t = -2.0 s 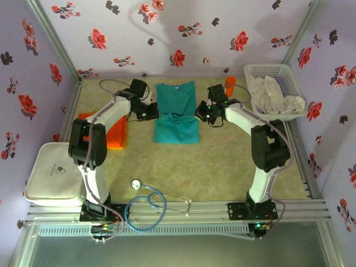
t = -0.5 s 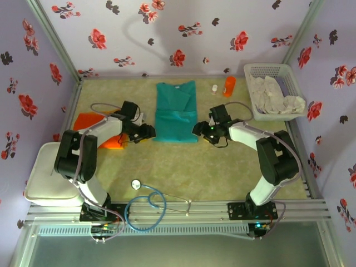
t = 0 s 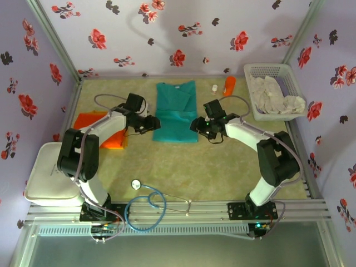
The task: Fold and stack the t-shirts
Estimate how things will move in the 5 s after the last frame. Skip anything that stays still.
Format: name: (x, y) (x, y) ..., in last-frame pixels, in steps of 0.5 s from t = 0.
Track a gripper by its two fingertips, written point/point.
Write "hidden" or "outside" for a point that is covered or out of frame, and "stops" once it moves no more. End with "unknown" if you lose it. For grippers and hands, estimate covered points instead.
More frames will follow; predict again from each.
robot's left gripper: (153, 130)/(159, 127) (152, 140)/(158, 138) (152, 140)/(158, 138) (152, 140)/(159, 137) (154, 139)/(158, 138) (161, 138)/(161, 138) (162, 142)/(162, 141) (163, 143)/(163, 143) stops
robot's right gripper: (193, 129)/(201, 133) (195, 138)/(201, 141) (196, 139)/(200, 141) (195, 139)/(198, 141) (193, 140)/(194, 140) (193, 139)/(195, 140) (195, 141)/(203, 144) (196, 143)/(202, 145) (198, 143)/(202, 145) (197, 140)/(202, 142) (197, 140)/(204, 142)

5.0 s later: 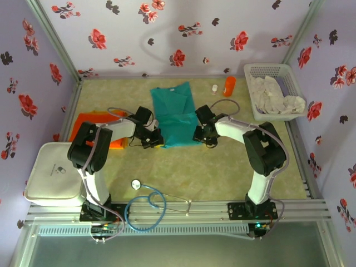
teal t-shirt: (176, 116) (176, 116) (176, 117) (175, 124) (175, 131) (175, 133) (174, 133) (175, 132) (175, 131) (174, 130) (177, 124)
robot's left gripper: (163, 145)/(163, 145) (164, 146)/(164, 146) (164, 146)/(164, 146) (161, 152)/(162, 152) (159, 158)/(159, 158) (156, 154)/(156, 154) (153, 147)/(154, 147) (154, 143)/(154, 143) (151, 135)/(151, 135) (151, 127)/(151, 127) (147, 120)/(152, 117)
robot's right gripper: (197, 140)/(204, 142) (198, 141)/(204, 143) (199, 142)/(201, 143) (202, 145)/(202, 145) (204, 150)/(204, 150) (203, 137)/(203, 137) (201, 130)/(201, 130) (200, 125)/(200, 125) (196, 118)/(196, 118) (194, 112)/(194, 112) (193, 105)/(195, 106)

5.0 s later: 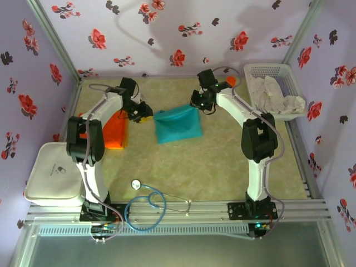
robot's left gripper: (147, 120)/(151, 117) (146, 113)/(151, 110) (163, 110)/(168, 107) (166, 112)/(170, 109) (161, 115)/(164, 112) (158, 112)/(163, 109) (173, 123)/(177, 120) (171, 134)/(176, 131) (161, 134)/(165, 131) (144, 126)/(151, 123) (148, 130)/(157, 126)
robot's right gripper: (193, 105)/(195, 106) (188, 95)/(203, 102) (183, 95)/(196, 104) (179, 95)/(190, 105) (177, 99)/(187, 108) (176, 93)/(187, 103) (173, 108)/(183, 120) (176, 114)/(185, 127) (181, 112)/(189, 125) (186, 110)/(195, 122) (189, 115)/(199, 127)

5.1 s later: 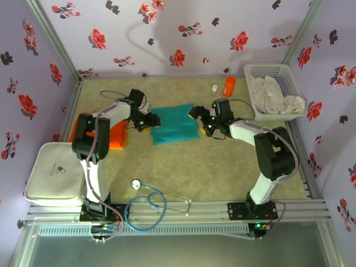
teal t-shirt: (174, 125) (174, 125) (175, 124) (169, 124) (150, 121) (130, 118) (119, 118) (113, 119) (109, 121) (104, 120) (102, 121)
robot's left gripper: (150, 129)/(159, 126) (152, 131)/(160, 127) (155, 131)/(159, 129) (151, 128)/(151, 128) (137, 119)/(137, 119) (120, 110)/(120, 110) (110, 110)/(110, 110) (102, 109)/(102, 109) (96, 112)/(96, 112) (90, 113)/(90, 113) (87, 113)/(87, 113)

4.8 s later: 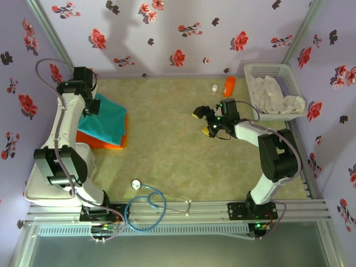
robot's left gripper: (87, 112)/(87, 112) (86, 115)/(86, 115) (76, 116)/(88, 117) (80, 117)/(91, 117) (78, 132)/(89, 132) (78, 137)/(88, 136) (77, 141)/(87, 140) (84, 133)/(94, 131) (93, 135)/(101, 133) (93, 130)/(102, 128) (89, 120)/(106, 115)
robot's right gripper: (194, 115)/(202, 128) (194, 115)/(202, 128) (194, 115)/(202, 128) (195, 115)/(203, 128) (195, 116)/(203, 129) (195, 118)/(204, 131) (195, 120)/(204, 133) (195, 120)/(204, 133) (196, 121)/(205, 134) (198, 122)/(206, 135) (217, 109)/(233, 117)

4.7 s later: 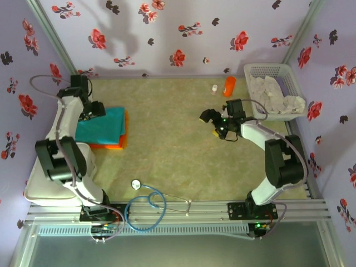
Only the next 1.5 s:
robot's left gripper: (87, 118)/(101, 115) (93, 128)/(109, 123) (94, 128)/(111, 124) (96, 126)/(115, 123)
robot's right gripper: (201, 119)/(212, 131) (230, 113)/(249, 119) (240, 124)/(260, 128) (245, 125)/(264, 130)

